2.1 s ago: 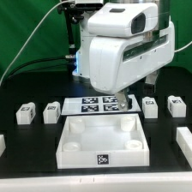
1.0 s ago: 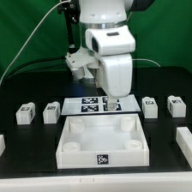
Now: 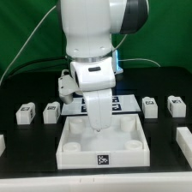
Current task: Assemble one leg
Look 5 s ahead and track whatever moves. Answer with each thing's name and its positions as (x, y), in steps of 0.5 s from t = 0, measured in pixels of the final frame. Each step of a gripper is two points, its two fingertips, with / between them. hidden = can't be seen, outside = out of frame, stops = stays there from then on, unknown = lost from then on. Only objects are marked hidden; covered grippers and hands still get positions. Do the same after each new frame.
white square tabletop: (103, 141) (110, 145) (110, 145) (118, 149) (134, 155) (141, 155) stops
gripper: (97, 130)/(93, 117) (94, 124)/(94, 123) (94, 124)/(94, 123) (102, 127)/(102, 125) (123, 131)/(123, 130) (128, 131)/(128, 130) (128, 134)/(127, 127) (129, 140)/(126, 123) (128, 134)/(127, 117) (142, 108)/(154, 95) (164, 98)/(190, 93)

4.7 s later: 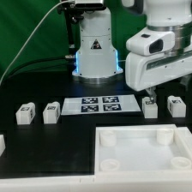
white table leg with tags: (177, 106) (177, 106) (177, 106) (177, 106) (177, 106) (177, 106) (178, 106) (178, 106) (178, 104) (176, 89) (167, 66)
gripper: (154, 103)/(173, 93) (165, 96)/outside (166, 97)/outside (163, 98)/(190, 96) (166, 103)/outside (167, 105)/outside (175, 104)/(187, 103) (175, 104)/(187, 103) (175, 104)/(187, 103) (170, 84)/(184, 82) (162, 56)/(177, 54)

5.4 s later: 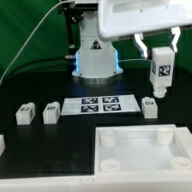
white table leg with tags: (162, 71) (169, 62) (176, 80) (181, 104) (184, 124) (183, 136) (180, 140) (178, 142) stops
gripper: (151, 56)/(167, 54) (157, 48)/(175, 45) (159, 56)/(178, 53) (172, 97)/(190, 93) (171, 112)/(189, 108) (169, 123)/(187, 119) (165, 124)/(190, 118) (158, 126)/outside (158, 126)/outside (160, 130)/outside (160, 130)/outside

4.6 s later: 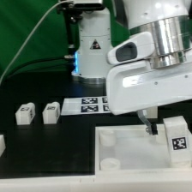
white table leg with tags: (178, 142) (178, 142) (178, 142) (178, 142) (178, 142) (178, 142) (179, 141) (179, 142) (181, 143) stops
gripper: (160, 130)/outside (160, 130)/outside (155, 132)/outside (159, 134)/outside (156, 136)/outside (168, 132)/outside (170, 132)/(190, 130) (174, 127)/(183, 132) (186, 125)/(190, 132) (167, 132)/outside (162, 139)/outside

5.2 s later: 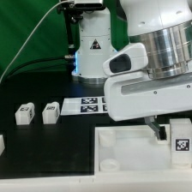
gripper: (167, 138)/outside (174, 135)/(188, 139) (179, 135)/(185, 142) (167, 133)/outside (159, 141)/outside (170, 138)/(190, 137) (172, 135)/(182, 141) (173, 135)/(184, 140) (159, 138)/outside (159, 144)/outside (170, 138)/(190, 138)

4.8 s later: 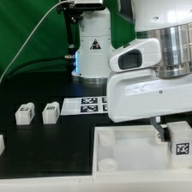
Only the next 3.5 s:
gripper: (169, 140)/outside (171, 135)/(186, 139) (180, 133)/(186, 140) (169, 130)/outside (161, 139)/outside (171, 137)/outside (179, 133)/(190, 140) (185, 133)/(185, 142)

